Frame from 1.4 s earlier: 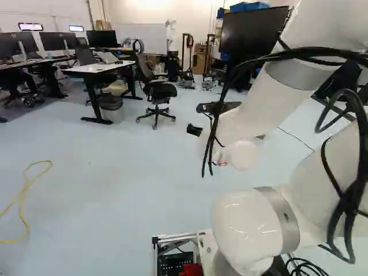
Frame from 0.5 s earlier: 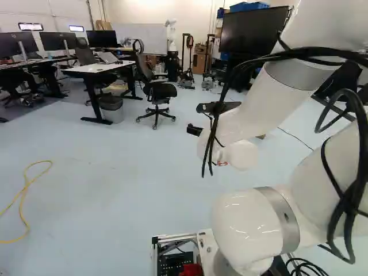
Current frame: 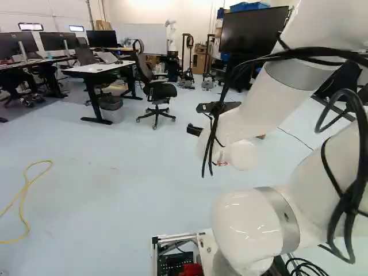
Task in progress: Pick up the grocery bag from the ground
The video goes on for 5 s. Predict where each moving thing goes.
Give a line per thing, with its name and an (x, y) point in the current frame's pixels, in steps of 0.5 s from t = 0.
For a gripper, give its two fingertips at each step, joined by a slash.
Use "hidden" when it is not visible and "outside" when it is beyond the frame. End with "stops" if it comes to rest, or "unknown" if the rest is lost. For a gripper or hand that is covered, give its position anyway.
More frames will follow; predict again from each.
brown paper grocery bag: (255, 128) hidden hidden hidden (210, 124) (194, 130) (191, 136) (190, 143) (188, 151) (186, 159) (184, 169)

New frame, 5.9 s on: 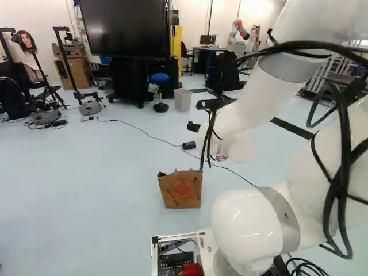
robot's right gripper: (189, 124)/(213, 124) (189, 120)/(212, 120) (187, 127)/(209, 127) (185, 130)/(206, 130) (183, 136)/(203, 136) (183, 144)/(202, 144) (183, 149)/(202, 148) (182, 153)/(201, 152) (182, 154)/(200, 159) (183, 155)/(199, 165) (184, 157)/(196, 171)

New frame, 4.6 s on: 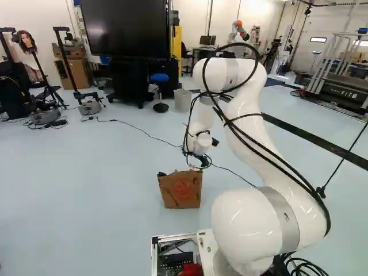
robot's right gripper: (183, 156)/(198, 167) (185, 158)/(195, 173) (186, 160)/(192, 177) (186, 163)/(192, 181) (186, 167)/(191, 184) (185, 170)/(191, 187) (185, 172)/(190, 189) (187, 179)/(188, 183) (187, 180)/(187, 181) (187, 178)/(188, 178) (188, 175)/(188, 176)

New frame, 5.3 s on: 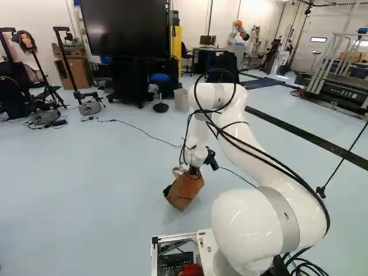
robot's right gripper: (188, 174)/(188, 175) (187, 172)/(188, 173) (187, 170)/(188, 171) (187, 168)/(188, 169) (188, 166)/(188, 167) (188, 164)/(189, 165) (189, 162)/(190, 163) (191, 162)/(191, 163) (192, 163)/(193, 164) (194, 164)/(194, 165) (195, 164)/(196, 165)

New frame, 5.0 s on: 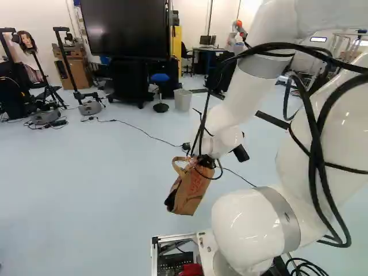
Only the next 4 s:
brown paper grocery bag: (190, 187) (190, 186) (191, 184) (192, 180) (193, 173) (195, 163) (197, 155) (200, 149) (201, 147)
robot's right gripper: (195, 164)/(196, 165) (195, 164)/(196, 165) (195, 161)/(196, 162) (196, 157)/(196, 158) (196, 150)/(197, 151) (197, 142)/(198, 142) (198, 134)/(199, 135) (199, 129)/(200, 129) (199, 126)/(200, 126)

